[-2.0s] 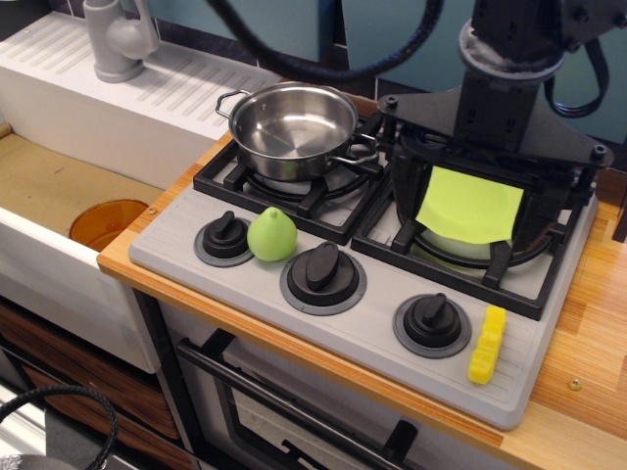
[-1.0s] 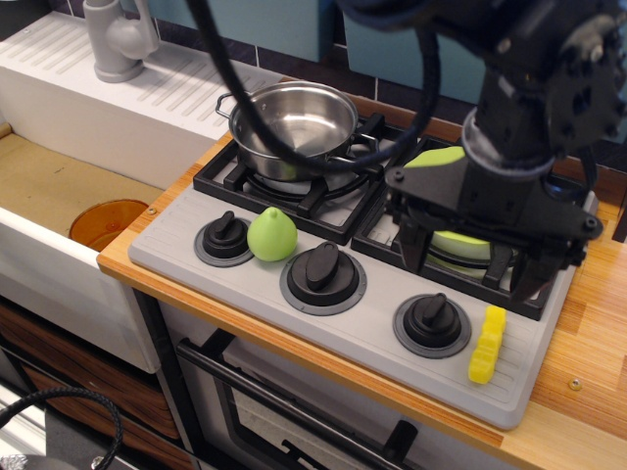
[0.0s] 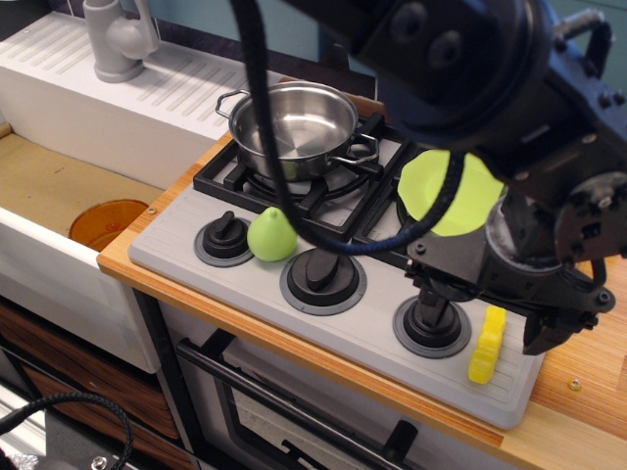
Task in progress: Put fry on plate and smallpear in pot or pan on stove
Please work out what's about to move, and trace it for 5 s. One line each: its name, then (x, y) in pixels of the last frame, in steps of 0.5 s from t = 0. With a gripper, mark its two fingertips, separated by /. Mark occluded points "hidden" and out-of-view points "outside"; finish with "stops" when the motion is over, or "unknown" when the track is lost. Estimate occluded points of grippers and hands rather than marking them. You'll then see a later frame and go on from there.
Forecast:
yellow crinkle fry: (487, 345) (487, 345) (487, 345) (496, 351) (512, 361) (504, 326) (501, 239) (470, 168) (452, 165) (446, 197) (446, 197)
black robot gripper: (429, 324)/(530, 353) (438, 341)/(536, 372) (456, 362)/(549, 394) (472, 363)/(534, 384) (490, 370)/(528, 382) (479, 335)/(520, 348) (474, 247)/(519, 259) (450, 178)/(486, 189) (433, 164)/(474, 174) (413, 167)/(495, 192) (396, 152)/(478, 180)

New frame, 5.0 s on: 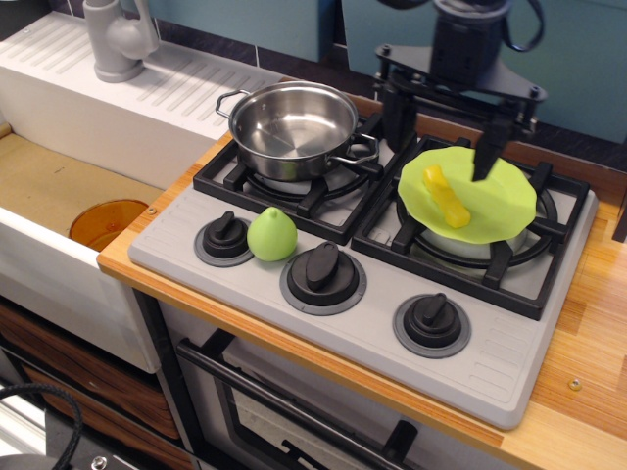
small green pear: (272, 235) (272, 235) (272, 235) (272, 235) (272, 235) (272, 235) (272, 235) (271, 235) (270, 234) (269, 179) (267, 87)
black robot gripper: (396, 152)/(478, 180) (396, 152)/(477, 181) (336, 120)/(418, 151) (276, 141)/(353, 174) (244, 179)/(318, 211) (240, 204)/(315, 236) (241, 218)/(315, 250) (241, 222)/(307, 250) (241, 226)/(299, 251) (242, 176)/(300, 198) (241, 92)/(302, 111)

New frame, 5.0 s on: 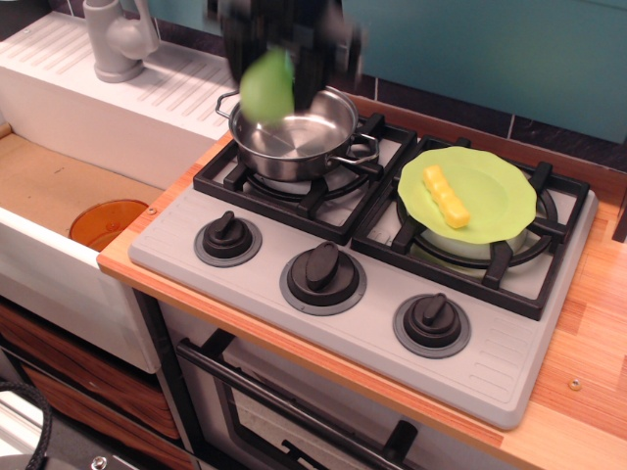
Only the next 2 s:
small green pear: (267, 87) (295, 54) (299, 85) (309, 114) (322, 118)
black robot gripper: (241, 92)/(302, 111) (270, 59)/(324, 77) (275, 90)/(328, 108) (274, 110)/(339, 134) (297, 98)/(370, 127)

